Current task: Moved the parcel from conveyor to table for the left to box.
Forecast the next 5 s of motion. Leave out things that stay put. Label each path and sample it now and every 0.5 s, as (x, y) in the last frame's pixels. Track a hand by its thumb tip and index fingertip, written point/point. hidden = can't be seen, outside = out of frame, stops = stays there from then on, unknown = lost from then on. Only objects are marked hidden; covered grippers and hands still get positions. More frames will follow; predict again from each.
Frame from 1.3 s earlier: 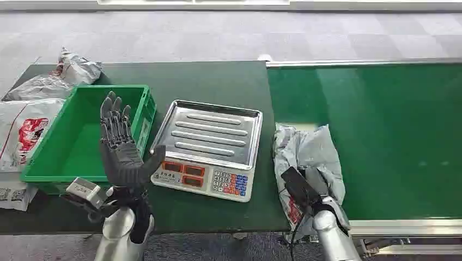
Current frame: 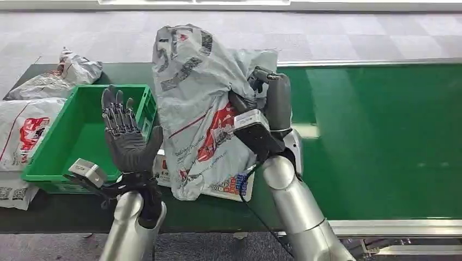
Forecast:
grey plastic parcel with red print: (208, 108) (213, 125) (219, 142) (225, 146) (230, 148) (230, 148) (230, 148) (234, 151) (238, 154) (235, 143) (141, 97)
left robot hand: (158, 128)/(131, 99) (139, 122)/(106, 99) (121, 117)/(81, 99) (113, 116)/(70, 99) (109, 116)/(63, 100) (112, 118)/(66, 101) (178, 133)/(130, 86) (216, 154)/(204, 124) (244, 169)/(256, 154) (235, 141)/(241, 128) (163, 90)/(154, 71)
right robot hand: (232, 94)/(252, 76) (230, 104)/(242, 75) (228, 113)/(232, 74) (240, 104)/(253, 71) (258, 91)/(282, 67) (318, 101)/(323, 63) (365, 125)/(412, 77) (325, 118)/(383, 71) (295, 113)/(362, 67) (300, 114)/(370, 69) (297, 114)/(365, 71)

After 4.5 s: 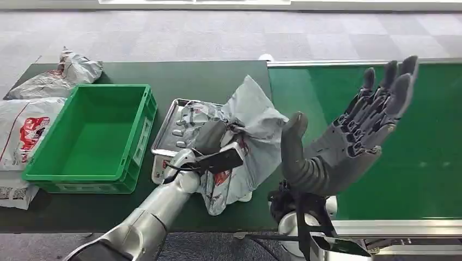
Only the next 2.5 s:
grey plastic parcel with red print: (235, 143) (141, 97) (84, 75) (143, 115) (138, 112) (122, 109)
left robot hand: (235, 141)/(241, 128) (163, 90)/(154, 71) (119, 69)/(101, 44) (153, 124)/(140, 93) (124, 114)/(101, 78) (95, 108)/(66, 69)
right robot hand: (300, 114)/(370, 69) (297, 114)/(365, 71) (295, 116)/(363, 73) (297, 120)/(363, 78) (296, 122)/(362, 81) (299, 121)/(365, 82)

